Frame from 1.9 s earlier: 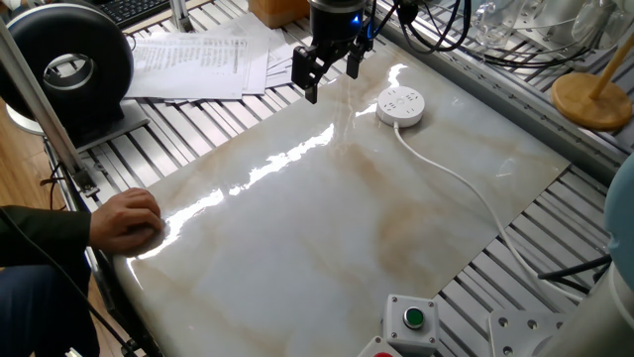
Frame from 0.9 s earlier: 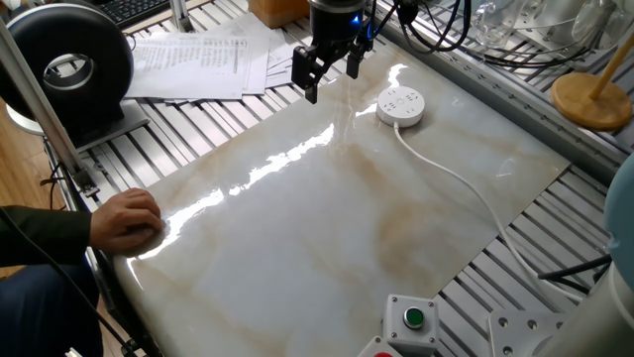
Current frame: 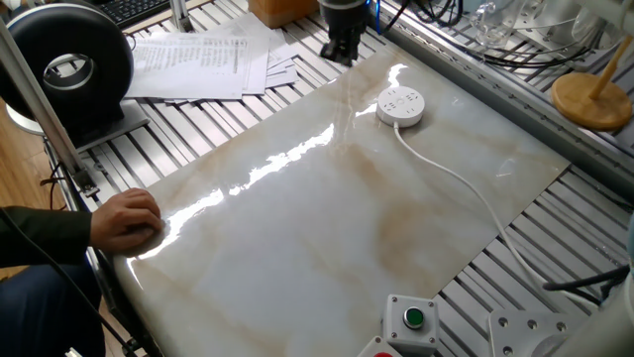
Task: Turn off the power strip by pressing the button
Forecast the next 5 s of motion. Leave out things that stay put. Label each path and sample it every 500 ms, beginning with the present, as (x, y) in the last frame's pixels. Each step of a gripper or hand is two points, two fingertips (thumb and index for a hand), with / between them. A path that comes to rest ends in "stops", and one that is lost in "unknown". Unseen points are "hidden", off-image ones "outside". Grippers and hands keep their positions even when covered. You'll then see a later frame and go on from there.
round white power strip: (400, 106) (400, 106) (400, 106) (400, 106) (400, 106) (400, 106) (400, 106) (400, 106) (401, 108) (354, 146) (337, 160)
hand on the left: (155, 232)/(161, 227) (155, 232)/(161, 227) (155, 232)/(161, 227) (155, 232)/(161, 227) (155, 232)/(161, 227) (155, 233)/(164, 226) (220, 248)/(225, 236) (243, 254)/(256, 240) (234, 249)/(250, 235) (243, 253)/(256, 240) (238, 243)/(251, 225)
hand on the right: outside outside outside outside outside outside (194, 296)/(211, 292) (311, 213)/(329, 207) (380, 148)/(391, 144) (347, 176)/(356, 172) (265, 185)/(274, 185)
gripper: (347, 64)/(348, 63) (355, 55)/(356, 54) (363, 49)/(363, 49) (375, 45)/(375, 44) (388, 53)/(388, 53) (395, 63)/(395, 62) (392, 79)/(392, 78) (398, 72)/(398, 72) (399, 70)/(399, 70) (392, 74)/(392, 74) (372, 100)/(373, 99)

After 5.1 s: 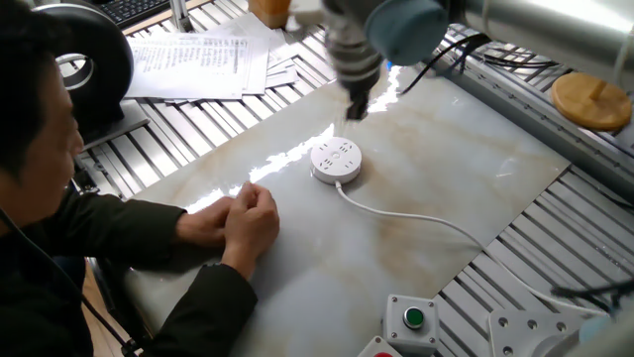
gripper: (361, 115)/(361, 114) (348, 140)/(348, 139) (336, 144)/(336, 143) (327, 135)/(327, 135) (333, 140)/(333, 140) (336, 148)/(336, 147) (338, 149)/(338, 149) (339, 154)/(339, 153) (340, 157)/(340, 156) (341, 137)/(341, 136) (341, 110)/(341, 109)

